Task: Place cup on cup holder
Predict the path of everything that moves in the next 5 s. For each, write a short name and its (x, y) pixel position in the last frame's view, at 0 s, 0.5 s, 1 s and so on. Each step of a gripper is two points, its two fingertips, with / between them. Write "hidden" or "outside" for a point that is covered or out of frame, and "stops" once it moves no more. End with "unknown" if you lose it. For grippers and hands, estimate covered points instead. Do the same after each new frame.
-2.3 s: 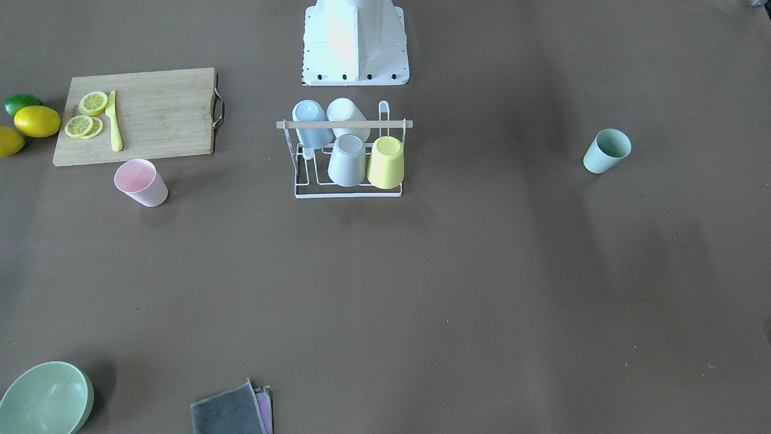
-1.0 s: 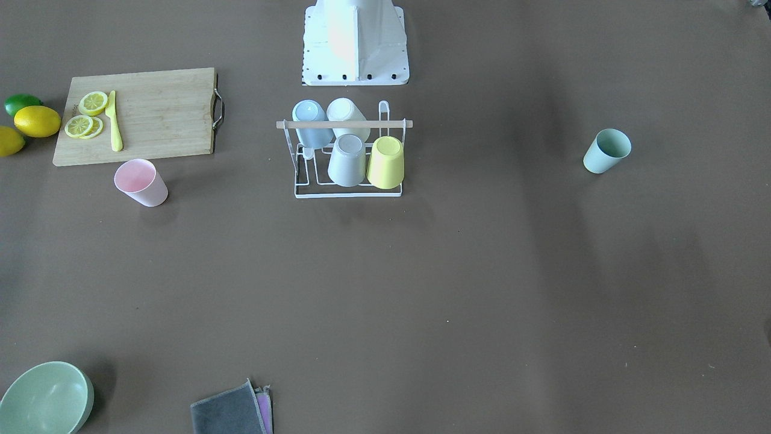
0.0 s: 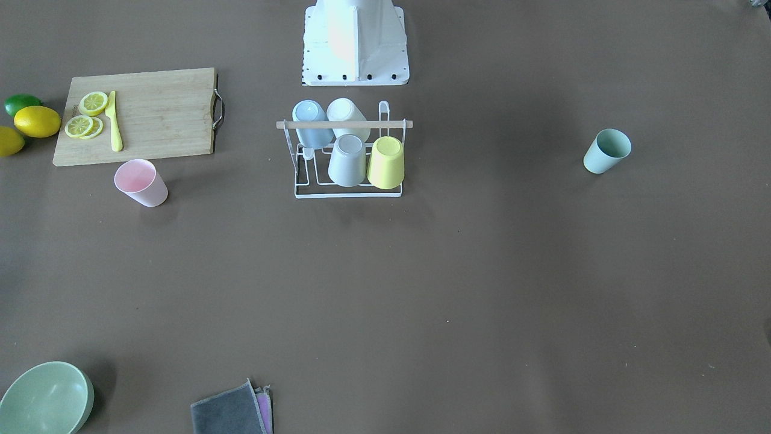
robot's left gripper: outside (759, 207)/(705, 192) (710, 215)/(656, 193) (690, 219)/(641, 192) (648, 216)/(614, 183) (614, 194)/(592, 160) (596, 175)/(581, 141) (595, 167)/(583, 133) (597, 164)/(588, 130) (596, 167)/(587, 133) (605, 167)/(596, 134)
robot's right gripper: outside outside outside outside (27, 219)/outside (84, 195)/(30, 224) (135, 209)/(82, 236) (163, 197)/(116, 224) (157, 189)/(114, 218) (163, 188)/(123, 217) (174, 186)/(135, 213)

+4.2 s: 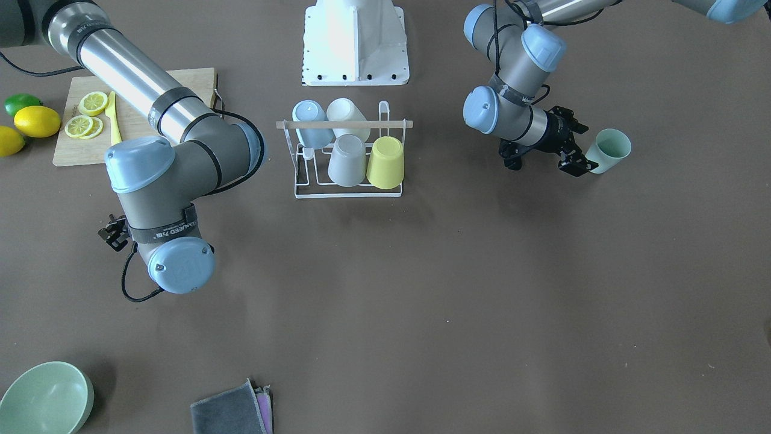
mint green cup: (607, 151) (607, 151) (607, 151) (609, 151) (616, 153) (623, 155) (630, 159) (641, 168) (647, 184) (668, 200) (660, 209)
robot's left gripper: (595, 165)/(586, 131) (599, 167)/(590, 134) (607, 167)/(599, 135) (615, 172)/(606, 139) (623, 173)/(614, 141) (626, 172)/(618, 144) (638, 176)/(630, 151) (649, 189)/(639, 163) (655, 208)/(642, 183) (677, 223)/(656, 200) (692, 227)/(661, 208)
robot's right gripper: (158, 189)/(116, 218) (170, 188)/(131, 216) (176, 184)/(137, 210) (176, 180)/(139, 207) (172, 177)/(135, 204) (171, 173)/(135, 199) (166, 171)/(129, 197) (163, 168)/(126, 195) (161, 167)/(125, 193) (156, 165)/(124, 188) (151, 166)/(124, 186)

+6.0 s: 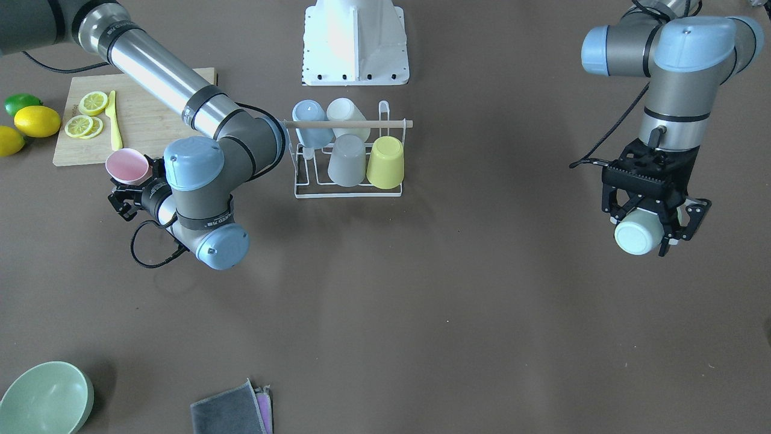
pink cup: (133, 172) (125, 169) (143, 184) (176, 210) (191, 214) (198, 209) (220, 196) (255, 175) (281, 156) (290, 143) (299, 131)
mint green cup: (642, 228) (604, 210) (569, 169) (535, 115) (479, 85) (414, 65) (383, 64) (381, 80) (381, 94) (381, 103) (382, 112)
robot's left gripper: (660, 254)/(620, 238) (608, 250)/(571, 228) (580, 200)/(547, 174) (535, 132)/(514, 102) (450, 96)/(441, 65) (377, 77)/(373, 47) (365, 84)/(360, 57) (366, 101)/(361, 76) (367, 108)/(361, 83) (367, 112)/(362, 87) (371, 115)/(363, 81)
robot's right gripper: (144, 160)/(116, 181) (139, 154)/(109, 177) (139, 165)/(108, 189) (181, 190)/(153, 216) (209, 205)/(184, 233) (207, 199)/(184, 231) (224, 194)/(203, 227) (281, 176)/(263, 207) (293, 147)/(276, 177) (299, 138)/(287, 169) (312, 123)/(304, 154)

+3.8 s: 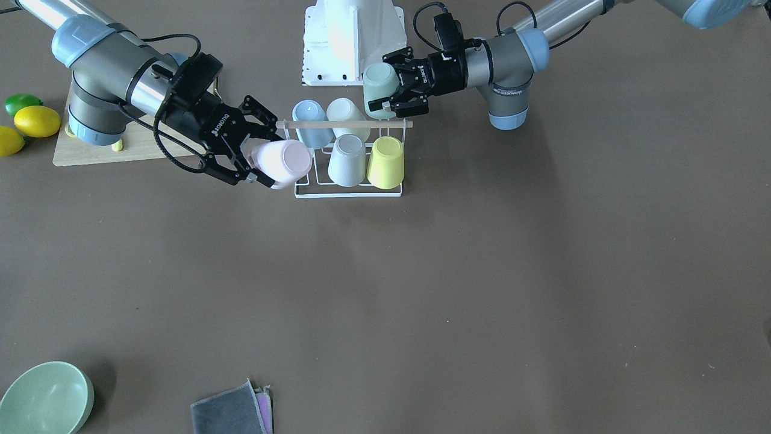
pink cup: (278, 160) (287, 148) (296, 135) (301, 131) (302, 136) (303, 140) (303, 145) (302, 151) (301, 159) stops
mint green cup: (381, 90) (381, 100) (382, 109) (382, 114) (383, 116) (384, 118) (384, 122) stops
robot's left gripper: (366, 106)/(361, 81) (367, 111)/(362, 86) (368, 113)/(362, 85) (372, 115)/(364, 80) (377, 122)/(367, 87) (402, 154)/(383, 119) (444, 194)/(417, 162) (509, 217)/(476, 191) (573, 209)/(534, 188) (679, 179)/(636, 165) (759, 147)/(715, 144)
robot's right gripper: (294, 154)/(276, 184) (294, 142)/(281, 173) (310, 128)/(301, 159) (311, 120)/(305, 151) (309, 125)/(303, 156) (313, 130)/(309, 161) (311, 131)/(307, 161) (307, 127)/(303, 163) (297, 127)/(291, 168) (232, 152)/(224, 200) (124, 199)/(96, 247)

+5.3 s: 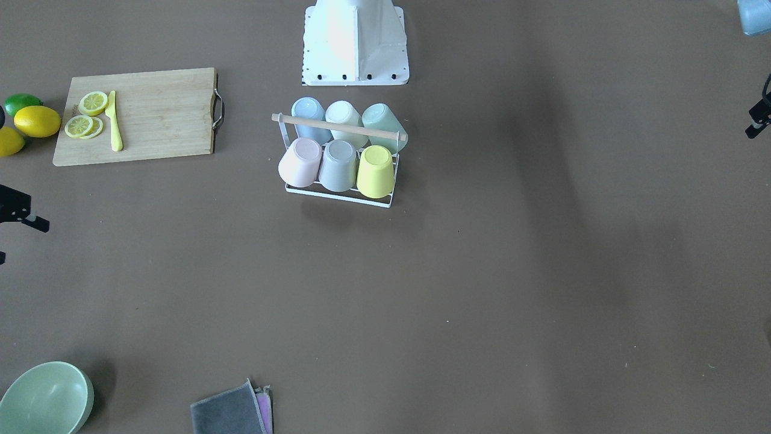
robot's left gripper: outside/(749, 134) outside/(767, 117) outside outside outside outside outside outside outside stops
robot's right gripper: (47, 230)/(7, 260) outside outside outside outside outside stops

